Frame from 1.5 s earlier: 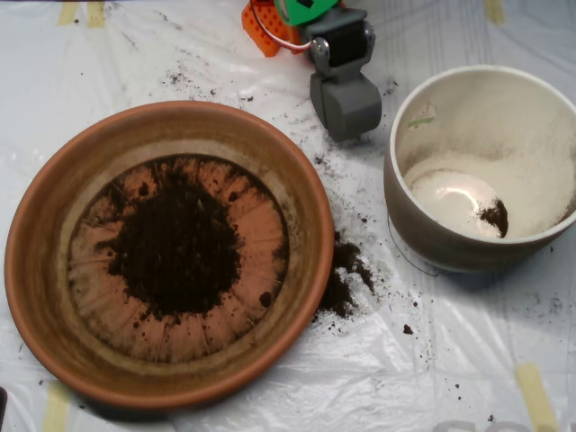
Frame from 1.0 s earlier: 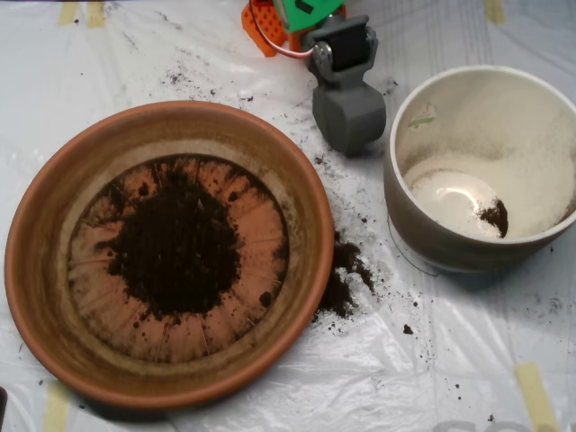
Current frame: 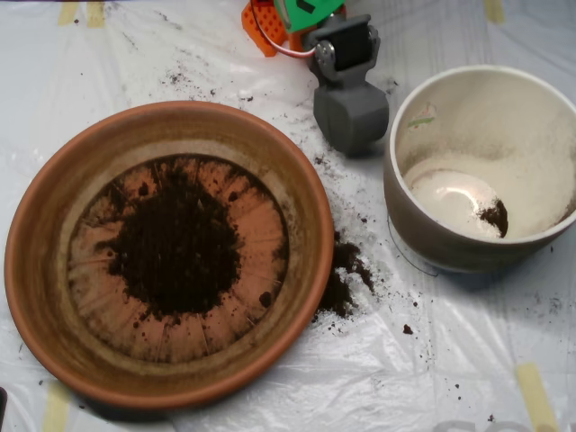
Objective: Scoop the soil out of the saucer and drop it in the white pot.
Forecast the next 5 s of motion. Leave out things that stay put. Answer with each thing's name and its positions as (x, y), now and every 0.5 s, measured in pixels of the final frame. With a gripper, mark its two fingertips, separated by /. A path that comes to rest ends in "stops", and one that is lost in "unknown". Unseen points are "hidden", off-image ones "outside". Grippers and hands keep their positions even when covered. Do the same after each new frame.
gripper: (360, 147)/(360, 147) (346, 143)/(352, 142) (303, 138)/(299, 130) (255, 171)/(228, 192) (229, 207)/(189, 260) (173, 205)/(94, 252) (169, 224)/(95, 272) (156, 234)/(148, 239) (152, 235)/(151, 236) (195, 212)/(194, 213) (326, 181)/(326, 182)

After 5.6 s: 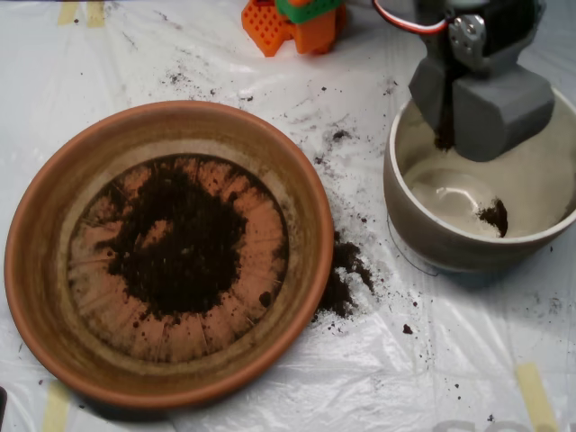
gripper: (487, 149)/(503, 156) (493, 142)/(568, 171) (445, 159)/(482, 194) (241, 211)/(184, 262) (210, 209)/(141, 275) (201, 227)/(130, 301) (181, 246)/(129, 293) (169, 247)/(168, 249) (178, 231)/(176, 232) (263, 194)/(262, 195) (450, 135)/(452, 136)

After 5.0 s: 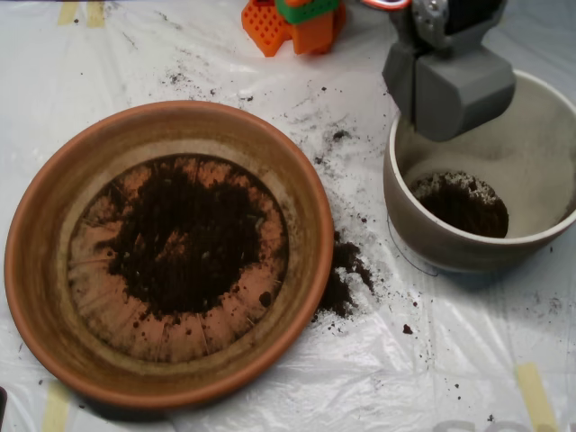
gripper: (458, 133)/(460, 133) (482, 131)/(558, 160) (466, 139)/(526, 173) (318, 156)/(316, 193) (209, 186)/(156, 226) (146, 185)/(85, 209) (149, 196)/(92, 232) (146, 205)/(113, 226) (178, 198)/(178, 199) (177, 209)/(176, 209) (264, 204)/(264, 204)

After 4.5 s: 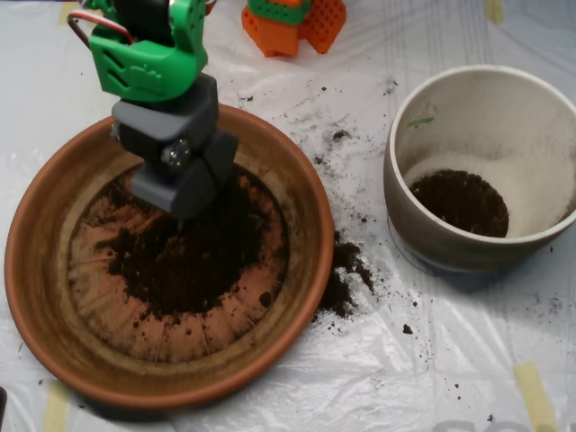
gripper: (174, 208)/(174, 208) (256, 209)/(255, 209) (418, 148)/(419, 149) (489, 140)/(528, 151) (480, 141)/(542, 163) (293, 187)/(265, 229) (196, 198)/(135, 252) (214, 214)/(167, 297) (216, 255)/(180, 332) (225, 260)/(205, 304) (226, 243)/(225, 245)

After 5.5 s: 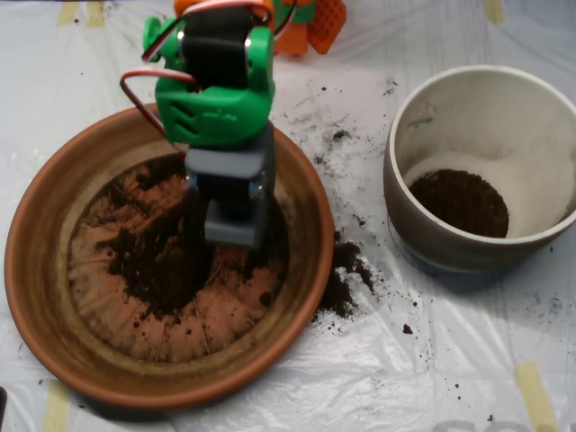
gripper: (235, 238)/(234, 240) (357, 168)/(358, 169) (475, 145)/(516, 162) (473, 142)/(543, 173) (307, 177)/(294, 228) (212, 198)/(168, 271) (203, 208)/(155, 302) (197, 229)/(153, 325) (196, 241)/(177, 280) (201, 215)/(201, 216) (254, 186)/(254, 186)

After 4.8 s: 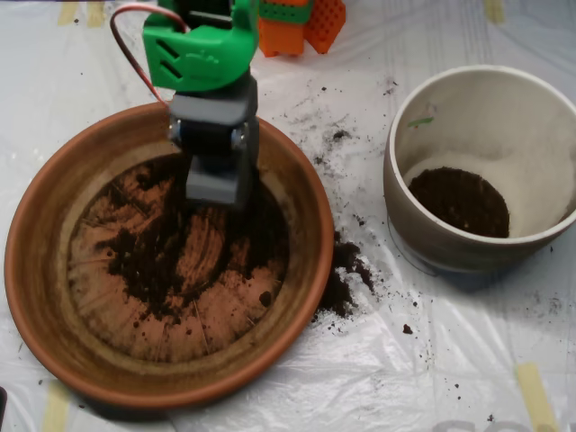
gripper: (216, 205)/(216, 205) (337, 158)/(337, 158) (495, 119)/(510, 123) (489, 120)/outside (303, 161)/(300, 215) (192, 171)/(131, 234) (197, 174)/(130, 260) (182, 200)/(114, 293) (184, 209)/(126, 301) (175, 218)/(133, 282) (175, 192)/(160, 209)

